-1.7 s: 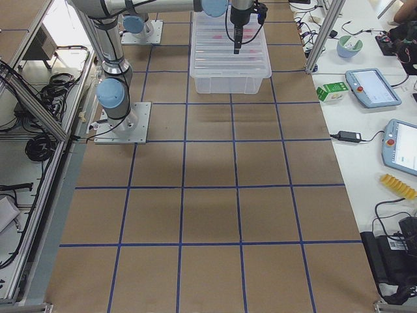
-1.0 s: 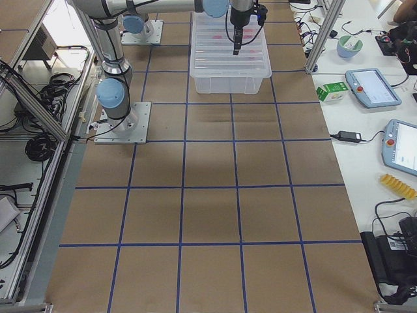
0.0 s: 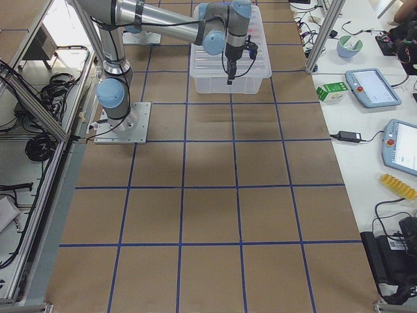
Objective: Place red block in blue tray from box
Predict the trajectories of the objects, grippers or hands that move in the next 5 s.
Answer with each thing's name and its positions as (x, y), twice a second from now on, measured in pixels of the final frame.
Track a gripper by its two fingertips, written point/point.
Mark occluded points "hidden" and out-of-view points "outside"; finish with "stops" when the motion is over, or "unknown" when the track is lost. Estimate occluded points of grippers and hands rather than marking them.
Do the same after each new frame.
clear plastic box lid: (229, 40) (230, 46) (230, 52) (231, 58) (231, 63) stops
robot's left gripper: outside outside outside outside outside outside outside/(226, 7) (220, 14)/(225, 22) (215, 23)/(221, 31) (214, 30)/(220, 38) (216, 32)/(221, 41)
robot's right gripper: (229, 73)/(229, 84) (229, 78)/(230, 88) (231, 85)/(231, 96) (231, 96)/(231, 107) (231, 101)/(230, 112) (232, 94)/(233, 106) (234, 57)/(237, 69) (229, 42)/(231, 55) stops

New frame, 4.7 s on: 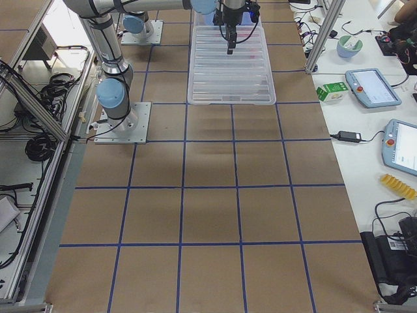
robot's left gripper: (215, 31)/(220, 40) (216, 33)/(221, 41) (215, 34)/(219, 42) (217, 37)/(218, 40) (223, 31)/(224, 34) (231, 14)/(232, 17) outside/(236, 1) outside (229, 6)/(229, 7) (225, 10)/(225, 12) (229, 1)/(229, 7)
robot's right gripper: (228, 41)/(230, 54) (228, 41)/(230, 54) (228, 41)/(230, 54) (229, 41)/(231, 54) (230, 41)/(232, 54) (231, 41)/(232, 54) (230, 42)/(232, 55) (230, 42)/(232, 55) (230, 43)/(232, 56) (232, 52)/(234, 66) (231, 84)/(235, 100)

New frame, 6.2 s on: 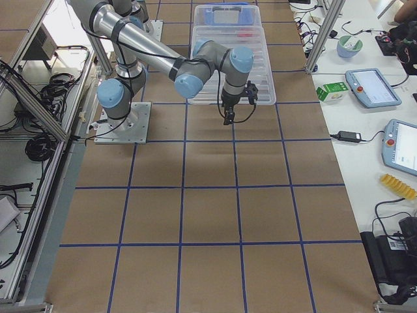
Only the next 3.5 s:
clear plastic box lid: (231, 63) (230, 54) (230, 45) (230, 41) stops
robot's right gripper: (225, 108)/(226, 124) (230, 101)/(232, 117) (231, 88)/(232, 102) (231, 78)/(232, 91) (235, 70)/(235, 84) (233, 45)/(232, 59) (230, 42)/(229, 55) (230, 41)/(229, 54)

